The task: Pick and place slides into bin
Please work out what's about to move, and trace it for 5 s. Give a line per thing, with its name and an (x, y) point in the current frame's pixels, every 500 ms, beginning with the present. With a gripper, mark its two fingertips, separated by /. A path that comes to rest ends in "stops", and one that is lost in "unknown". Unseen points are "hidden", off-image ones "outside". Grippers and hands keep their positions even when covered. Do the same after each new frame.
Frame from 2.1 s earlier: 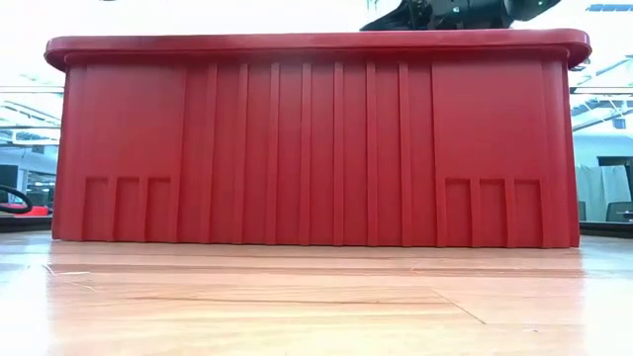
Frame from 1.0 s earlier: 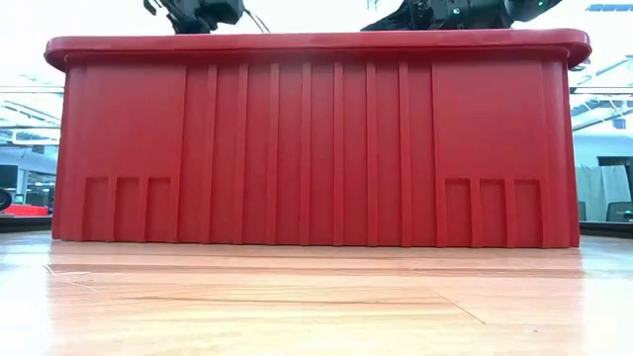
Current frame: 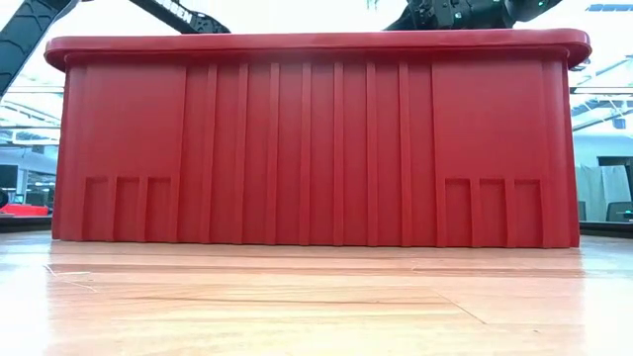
left gripper: (229, 143)/(208, 143) (219, 150)/(198, 150) (222, 147)/(202, 147) (236, 136)/(217, 136) (239, 132)/(219, 132) (241, 127)/(221, 127) (249, 109)/(230, 109) (258, 70)/(241, 70) (255, 44)/(239, 44) outside outside
right gripper: (368, 42)/(373, 50) (369, 42)/(374, 50) (370, 42)/(375, 50) (371, 42)/(376, 51) (373, 44)/(378, 53) (375, 46)/(380, 54) (374, 45)/(379, 54) (366, 30)/(368, 40) (359, 8)/(360, 18) (382, 6)/(387, 11) (419, 13)/(425, 15)

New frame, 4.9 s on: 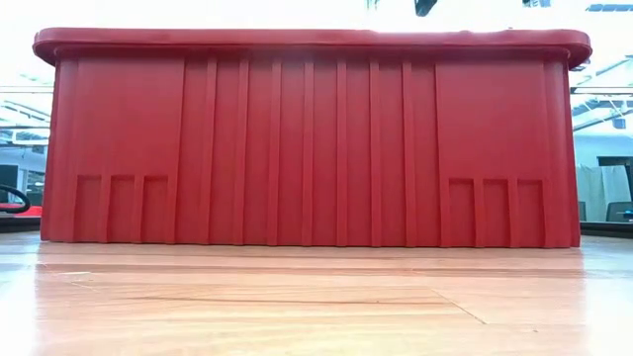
left gripper: outside outside (150, 18)/(142, 16) (154, 20)/(145, 20) (138, 27)/(127, 26) (121, 31)/(109, 30) (109, 29)/(95, 29) (106, 28)/(91, 28) (117, 20)/(102, 26) (142, 6)/(126, 22) (140, 13)/(129, 24)
right gripper: (417, 13)/(423, 16) (423, 11)/(429, 13) (440, 4)/(446, 6) (484, 0)/(490, 1) (500, 17)/(506, 19) (514, 25)/(520, 29) (528, 14)/(534, 21) (540, 13)/(546, 19) (531, 16)/(538, 24) (510, 5)/(522, 19) (508, 21)/(518, 32)

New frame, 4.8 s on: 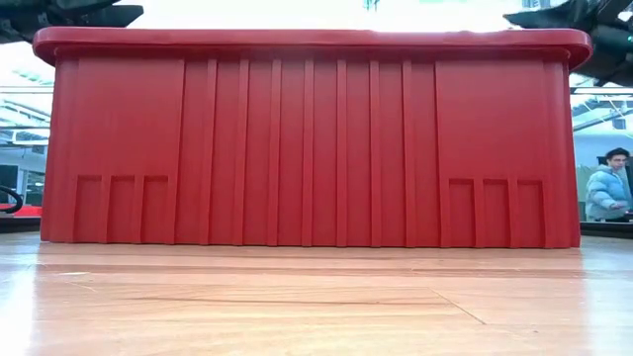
left gripper: (142, 9)/(131, 22) (134, 20)/(126, 30) (132, 10)/(121, 25) (145, 15)/(139, 11) (143, 17)/(151, 29) stops
right gripper: (502, 16)/(516, 27) (518, 31)/(522, 42) (524, 38)/(524, 47) (524, 38)/(524, 47) (524, 38)/(524, 47) (522, 36)/(523, 46) (517, 33)/(520, 44) (512, 30)/(518, 41) stops

